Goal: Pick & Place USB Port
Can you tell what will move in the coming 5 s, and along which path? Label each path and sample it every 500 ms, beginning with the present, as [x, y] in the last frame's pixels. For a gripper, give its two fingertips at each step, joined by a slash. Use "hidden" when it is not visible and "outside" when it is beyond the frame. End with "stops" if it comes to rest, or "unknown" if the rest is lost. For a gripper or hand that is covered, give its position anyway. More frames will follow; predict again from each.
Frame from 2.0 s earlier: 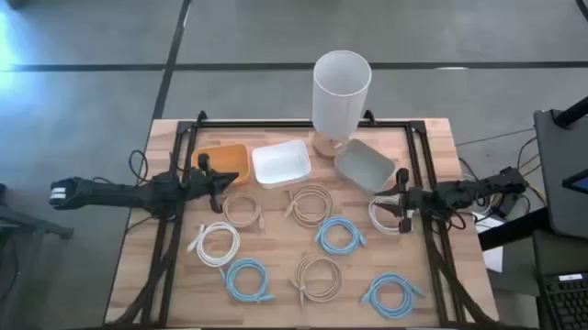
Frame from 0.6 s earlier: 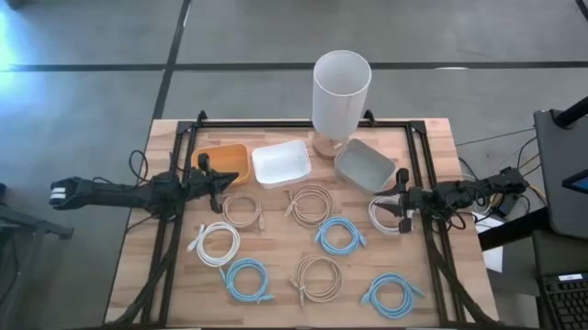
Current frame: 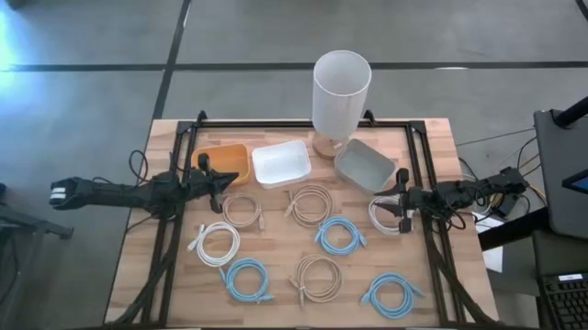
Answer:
small coiled beige cable: [243, 210] [243, 210] [243, 210] [243, 210] [243, 210] [243, 210] [243, 210] [243, 210] [243, 210] [244, 209] [253, 203]
robot's left gripper: [239, 175]/[239, 175] [239, 175]/[239, 175] [239, 175]/[239, 175] [239, 175]/[239, 175] [239, 175]/[239, 175] [238, 170]/[239, 171] [245, 168]/[247, 180] [254, 199]/[254, 208] [251, 211]/[253, 219] [249, 218]/[251, 226] [252, 222]/[252, 224]
robot's right gripper: [374, 203]/[374, 196] [374, 203]/[374, 196] [374, 203]/[374, 196] [374, 203]/[374, 196] [380, 196]/[379, 188] [385, 190]/[385, 183] [377, 194]/[377, 182] [342, 211]/[343, 199] [330, 208]/[332, 197] stops

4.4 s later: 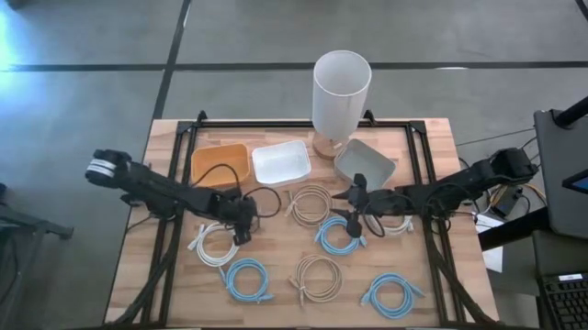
small coiled beige cable: [243, 210] [251, 204] [260, 199] [270, 189] [274, 181] [270, 180] [270, 180] [281, 179] [306, 174] [327, 171] [342, 168]
robot's left gripper: [250, 217]/[252, 225] [251, 223]/[252, 225] [264, 224]/[264, 226] [275, 204]/[275, 206] [279, 198]/[280, 201] [276, 197]/[277, 199] [277, 196]/[277, 198] [277, 196]/[277, 199] [275, 191]/[278, 199] [274, 186]/[278, 194] [274, 182]/[278, 190]
robot's right gripper: [329, 209]/[331, 198] [329, 210]/[331, 199] [329, 209]/[331, 199] [324, 206]/[327, 197] [301, 195]/[304, 188] [288, 181]/[292, 175] [281, 182]/[285, 175] [282, 181]/[283, 180] [298, 184]/[299, 183] [352, 168]/[353, 167] [371, 163]/[373, 162]

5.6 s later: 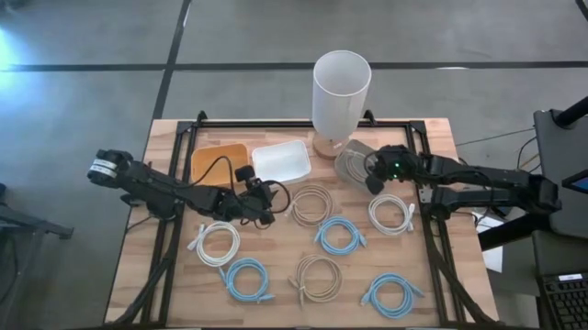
coiled beige cable: [311, 204] [311, 204] [311, 204] [311, 204] [311, 204] [311, 204] [311, 203] [317, 185] [335, 174] [354, 163] [359, 162]
robot's right gripper: [368, 168]/[370, 167] [370, 165]/[374, 161] [362, 155]/[367, 150] [327, 198]/[329, 191] [317, 199]/[320, 192] [316, 194]/[319, 187] [317, 190]/[317, 190] [330, 177]/[330, 176] [366, 154]/[366, 154] [386, 156]/[386, 156] [387, 157]/[388, 157]

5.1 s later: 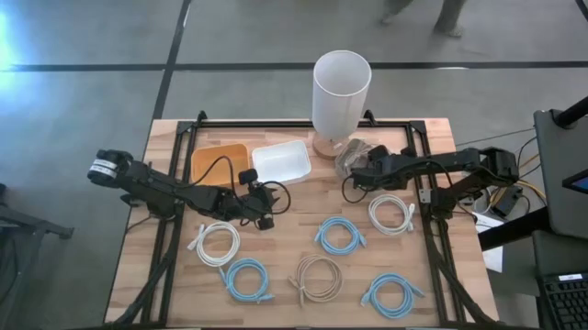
coiled beige cable: [318, 279] [318, 279] [318, 279] [318, 279] [318, 279] [318, 279] [318, 279] [315, 273] [320, 248] [336, 214] [352, 179]
robot's right gripper: [385, 159]/[387, 158] [382, 161]/[384, 160] [377, 161]/[384, 157] [355, 178]/[361, 172] [325, 231]/[327, 224] [323, 263]/[323, 256] [318, 260]/[318, 253] [319, 255]/[319, 254] [330, 230]/[330, 228] [361, 165]/[362, 164] [387, 151]/[388, 150]

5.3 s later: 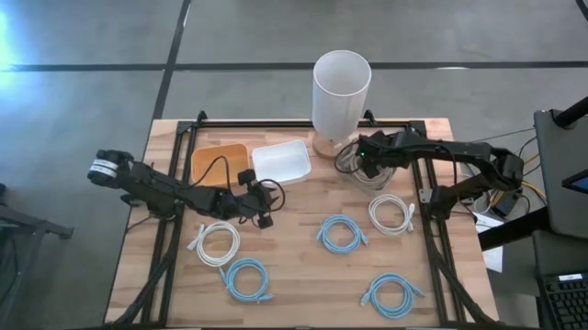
coiled white cable: [217, 244] [217, 244] [217, 244] [217, 244] [223, 243] [230, 242] [253, 218] [281, 174] [285, 155] stops
robot's left gripper: [276, 188]/[279, 196] [276, 187]/[279, 195] [278, 191]/[280, 199] [254, 212]/[254, 220] [227, 227]/[225, 234] [230, 225]/[229, 232] [256, 193]/[256, 194] [276, 155]/[276, 156] [273, 138]/[274, 138] [275, 144]/[276, 145] [279, 145]/[283, 151]
robot's right gripper: [385, 155]/[387, 154] [382, 153]/[386, 149] [370, 158]/[375, 154] [349, 178]/[353, 174] [345, 179]/[348, 175] stops

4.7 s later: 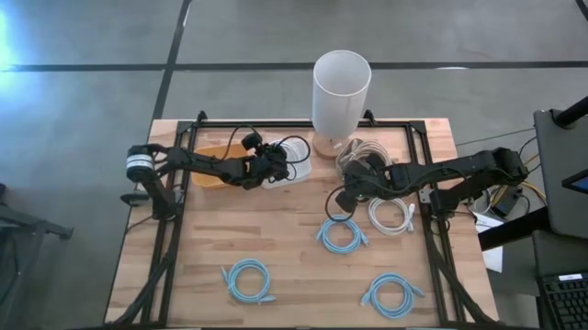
coiled white cable: [390, 214] [390, 214] [390, 214] [390, 214] [390, 214] [375, 210] [356, 203] [336, 197] [331, 193] stops
robot's left gripper: [274, 143]/[276, 146] [280, 143]/[286, 151] [293, 157]/[297, 166] [300, 165]/[303, 175] [299, 166]/[303, 175] [299, 166]/[302, 175] [302, 172]/[305, 181] [306, 196]/[308, 205] [310, 199]/[312, 207] [316, 201]/[316, 210] [318, 197]/[319, 205]
robot's right gripper: [344, 179]/[346, 177] [345, 182]/[348, 179] [360, 206]/[366, 201] [372, 217]/[379, 214] [369, 220]/[375, 217] [368, 223]/[368, 223] [350, 210]/[350, 210] [328, 208]/[328, 208] [326, 205]/[326, 205] [322, 207]/[322, 207] [318, 208]/[318, 208]

